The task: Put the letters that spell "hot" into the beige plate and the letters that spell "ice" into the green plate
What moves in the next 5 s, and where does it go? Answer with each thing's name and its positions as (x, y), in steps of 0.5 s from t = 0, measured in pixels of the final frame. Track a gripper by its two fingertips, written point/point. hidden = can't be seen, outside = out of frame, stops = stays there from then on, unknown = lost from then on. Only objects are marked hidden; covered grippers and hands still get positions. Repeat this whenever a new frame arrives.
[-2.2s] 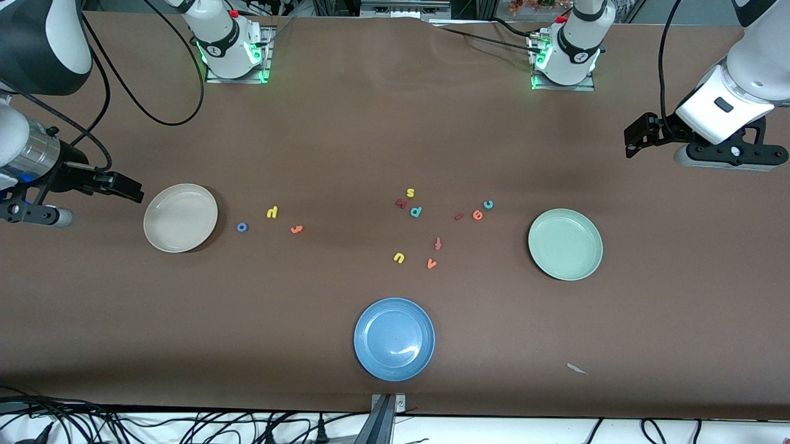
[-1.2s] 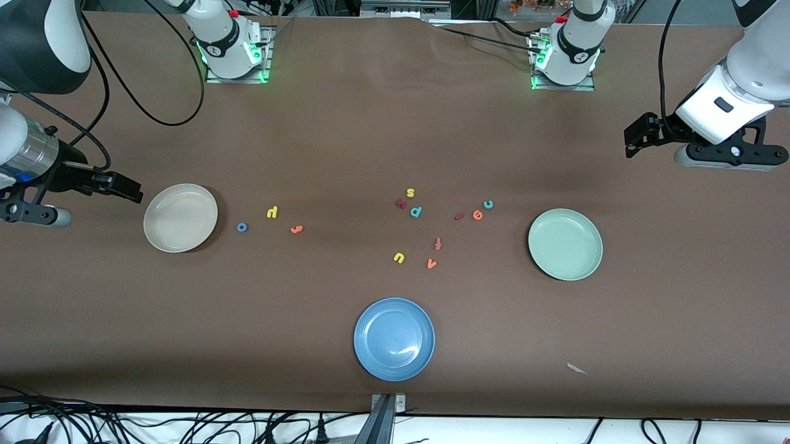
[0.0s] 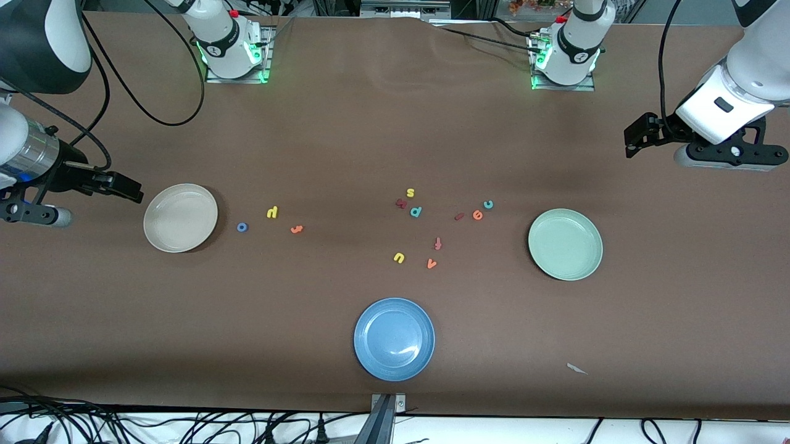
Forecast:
robot's left gripper: (629, 152)/(679, 156) (629, 152)/(679, 155) (627, 152)/(677, 155) (625, 152)/(675, 155) (625, 152)/(675, 155) (625, 152)/(675, 155) (623, 151)/(673, 155) (574, 159)/(619, 168) (508, 189)/(546, 202) (479, 212)/(513, 226) (466, 213)/(498, 227)
robot's right gripper: (95, 192)/(139, 199) (95, 192)/(140, 199) (96, 192)/(140, 199) (96, 192)/(140, 199) (96, 192)/(140, 199) (115, 192)/(159, 197) (144, 196)/(187, 203) (180, 202)/(220, 210) (211, 202)/(248, 208) (239, 211)/(273, 214) (256, 214)/(288, 214)

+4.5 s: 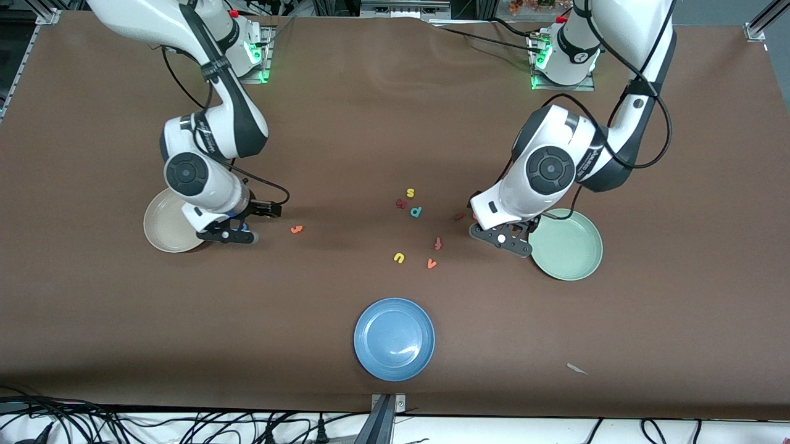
robot's left gripper: (479, 212)/(513, 226) (465, 213)/(497, 227) (444, 208)/(467, 227) (451, 206)/(465, 222) (458, 213)/(460, 216) (494, 217)/(496, 219) (558, 240)/(560, 243) (552, 239)/(562, 253) (530, 232)/(548, 260) (491, 218)/(514, 241) (469, 208)/(488, 225)
robot's right gripper: (240, 211)/(274, 214) (256, 214)/(288, 214) (262, 213)/(286, 212) (262, 215)/(285, 213) (266, 215)/(283, 214) (268, 216)/(278, 215) (264, 213)/(273, 213) (197, 209)/(207, 209) (158, 211)/(168, 210) (156, 214)/(173, 212) (170, 222)/(205, 220)

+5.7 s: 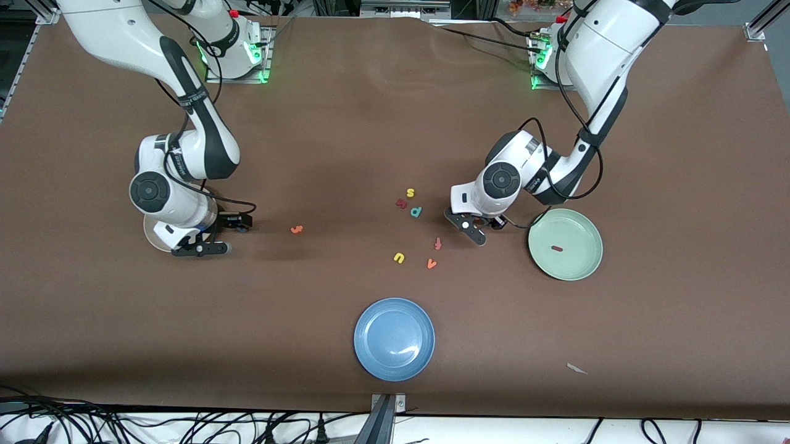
robot's left gripper: (471, 207)/(487, 221) (476, 213)/(483, 219) (522, 224)/(530, 230) (550, 228)/(558, 234) (547, 217)/(570, 238) (505, 199)/(533, 217) (476, 191)/(507, 199) (473, 196)/(504, 200) (478, 200)/(496, 203) (481, 201)/(490, 202) (480, 205)/(489, 206)
robot's right gripper: (214, 228)/(245, 226) (224, 230)/(254, 228) (230, 226)/(254, 225) (233, 226)/(253, 225) (235, 227)/(252, 226) (239, 227)/(248, 227) (238, 229)/(247, 228) (205, 214)/(215, 214) (181, 204)/(190, 204) (174, 206)/(195, 206) (197, 211)/(229, 214)

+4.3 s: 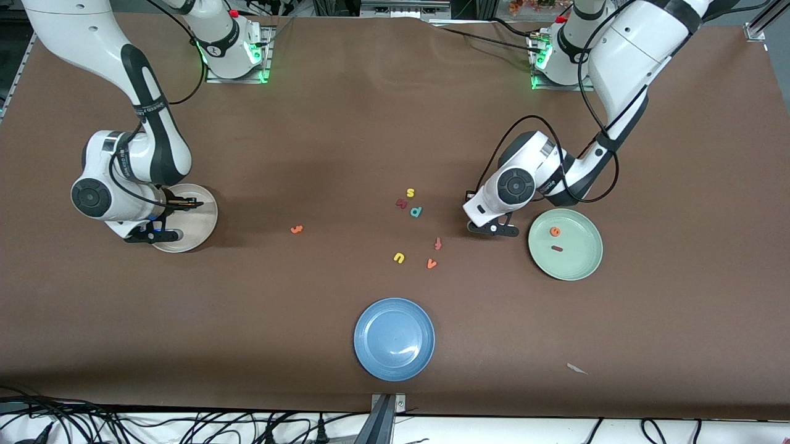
robot's left gripper: (479, 201)/(493, 203) (481, 202)/(490, 203) (484, 209)/(494, 210) (529, 217)/(539, 220) (579, 237)/(589, 241) (579, 250)/(587, 255) (574, 248)/(589, 257) (568, 236)/(602, 255) (593, 222)/(639, 244) (623, 197)/(673, 215) (647, 160)/(702, 174)
robot's right gripper: (180, 205)/(191, 205) (173, 209)/(205, 210) (228, 211)/(262, 210) (256, 218)/(289, 217) (273, 224)/(305, 222) (281, 228)/(309, 225) (286, 231)/(310, 228) (289, 231)/(307, 229) (292, 231)/(304, 230) (291, 231)/(303, 229) (268, 229)/(281, 229)

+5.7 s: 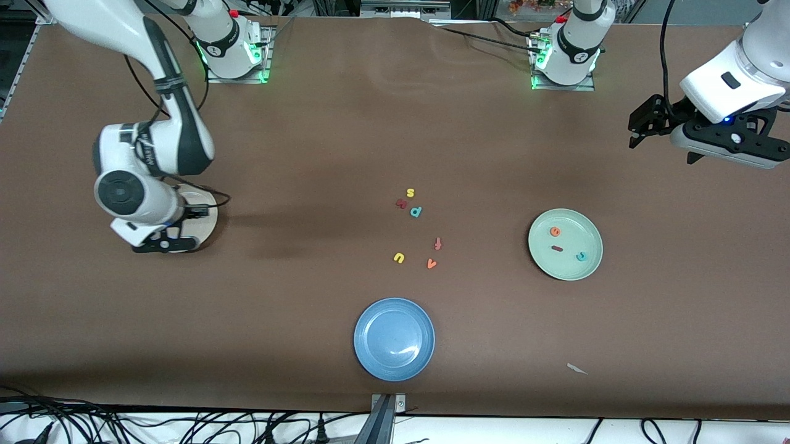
robot's left gripper: (633, 143)/(686, 157) (629, 143)/(681, 156) (628, 140)/(680, 151) (620, 138)/(671, 150) stops
robot's right gripper: (181, 216)/(195, 216) (156, 219)/(169, 217) (162, 219)/(176, 218) (146, 226)/(180, 223) (95, 203)/(137, 204) (58, 177)/(104, 183) (57, 171)/(103, 180) (47, 169)/(94, 177) stops

